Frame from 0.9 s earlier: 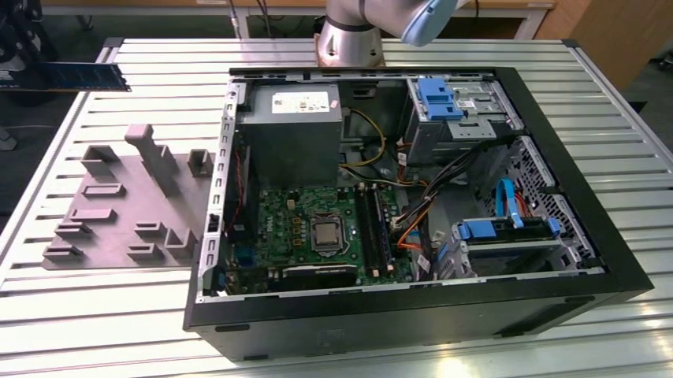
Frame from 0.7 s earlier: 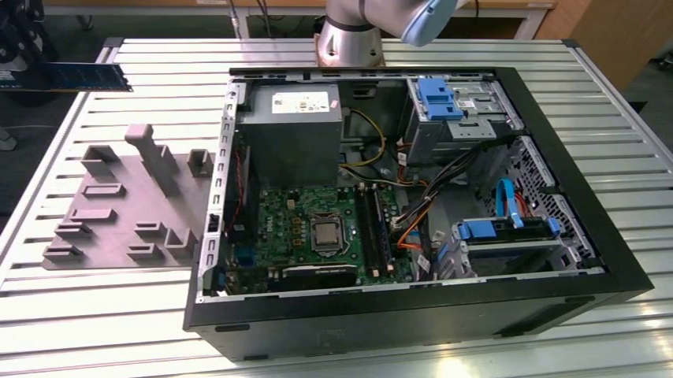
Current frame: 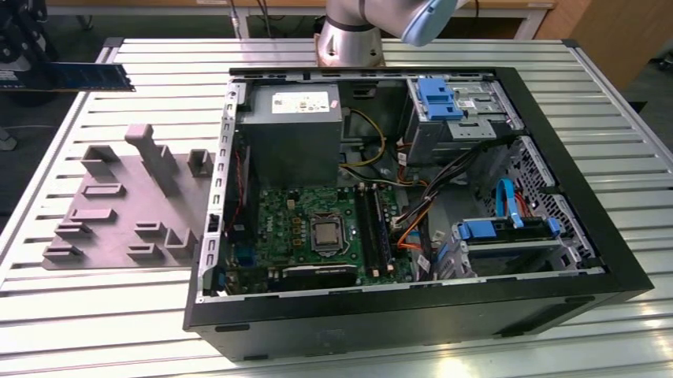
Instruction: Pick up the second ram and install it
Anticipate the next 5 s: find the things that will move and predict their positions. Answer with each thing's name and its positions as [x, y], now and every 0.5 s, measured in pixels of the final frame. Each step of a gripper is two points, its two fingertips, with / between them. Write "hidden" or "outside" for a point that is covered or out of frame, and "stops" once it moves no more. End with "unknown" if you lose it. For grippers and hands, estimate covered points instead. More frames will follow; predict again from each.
blue RAM stick: [52, 77] [55, 77] [59, 77] [62, 77] [64, 77] [67, 77] [69, 77] [72, 77] [74, 77] stops
gripper: [50, 88]/[48, 91] [53, 88]/[51, 91] [58, 88]/[56, 91] [61, 88]/[59, 91] [64, 88]/[62, 91] [66, 88]/[64, 91] [70, 88]/[68, 91] [72, 88]/[70, 91] [74, 88]/[72, 91] stops

